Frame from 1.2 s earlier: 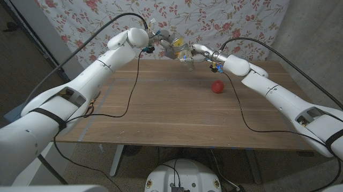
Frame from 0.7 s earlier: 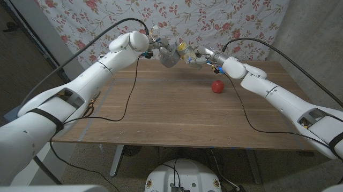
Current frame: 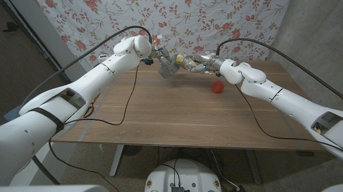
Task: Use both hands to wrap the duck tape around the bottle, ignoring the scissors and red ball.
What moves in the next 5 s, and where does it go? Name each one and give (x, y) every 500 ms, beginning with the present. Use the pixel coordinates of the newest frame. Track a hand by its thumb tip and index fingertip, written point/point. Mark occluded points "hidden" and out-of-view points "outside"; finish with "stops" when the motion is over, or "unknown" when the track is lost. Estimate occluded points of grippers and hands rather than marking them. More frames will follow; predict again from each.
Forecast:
gray duct tape roll: (169, 68) (167, 77) (166, 84) (165, 87) stops
clear bottle with yellow label: (189, 63) (188, 70) (188, 75) (189, 78) (190, 82) (190, 86) stops
left hand: (169, 67) (168, 75) (166, 82) (166, 85) (166, 86) (167, 86) (170, 82) (175, 75) (176, 65) (172, 55) (165, 50)
right hand: (190, 70)/(189, 58) (190, 76)/(189, 64) (190, 81)/(188, 69) (191, 85)/(188, 73) (192, 88)/(188, 77) (195, 91)/(190, 79) (197, 87)/(195, 75) (192, 82)/(195, 71) (190, 72)/(192, 66) (192, 59)/(194, 58) (200, 50)/(201, 51)

